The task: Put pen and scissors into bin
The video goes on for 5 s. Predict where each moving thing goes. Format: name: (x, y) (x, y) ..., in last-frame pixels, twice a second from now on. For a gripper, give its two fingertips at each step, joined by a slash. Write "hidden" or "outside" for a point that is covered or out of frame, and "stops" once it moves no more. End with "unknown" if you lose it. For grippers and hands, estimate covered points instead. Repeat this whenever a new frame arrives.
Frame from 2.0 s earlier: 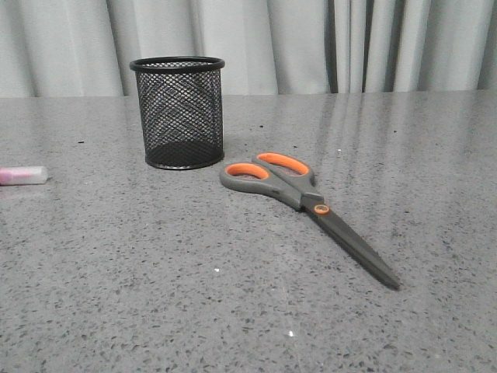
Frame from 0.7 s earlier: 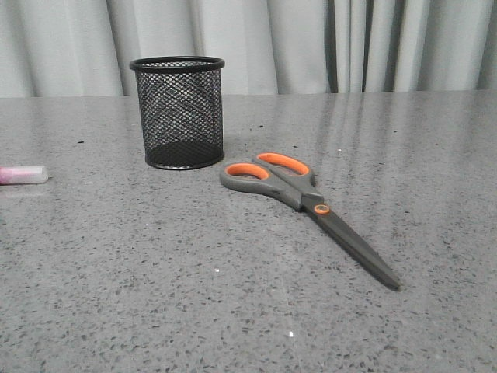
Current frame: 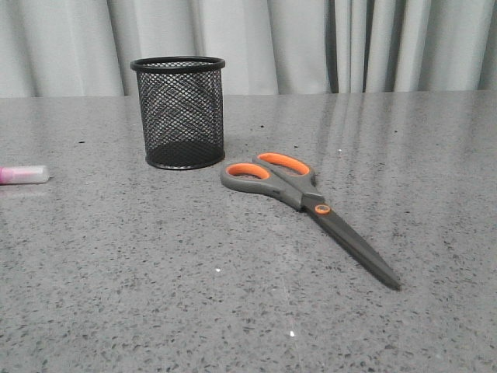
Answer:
pink pen: (22, 175) (22, 175) (22, 175) (22, 175) (22, 175) (22, 175) (33, 173) hidden hidden (183, 33) (187, 56)
robot's left gripper: outside outside outside outside (34, 168)/(11, 190) (27, 190)/(9, 208) (51, 190)/(48, 195) outside outside outside outside

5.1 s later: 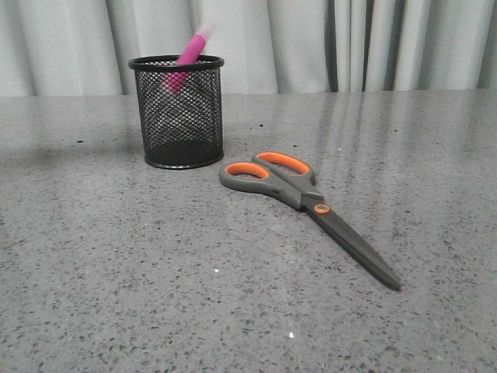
pink pen: (188, 61) (180, 100) (180, 100) (180, 100) (180, 100) (180, 100) (180, 100) (180, 100) (180, 100) (182, 100) (186, 100)
grey and orange scissors: (304, 202) (304, 202) (304, 202) (304, 202) (304, 202) (302, 200) (280, 180) (225, 124) (169, 68) (141, 40) (153, 53)
robot's right gripper: outside outside outside (276, 118)/(321, 109) (271, 192)/(320, 177) (261, 206)/(310, 192) (274, 206)/(297, 200) outside outside outside (138, 34)/(159, 33)

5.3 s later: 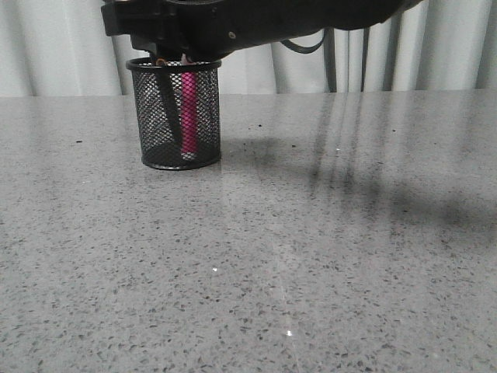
robot's right gripper: (138, 35)/(161, 34) outside outside stops

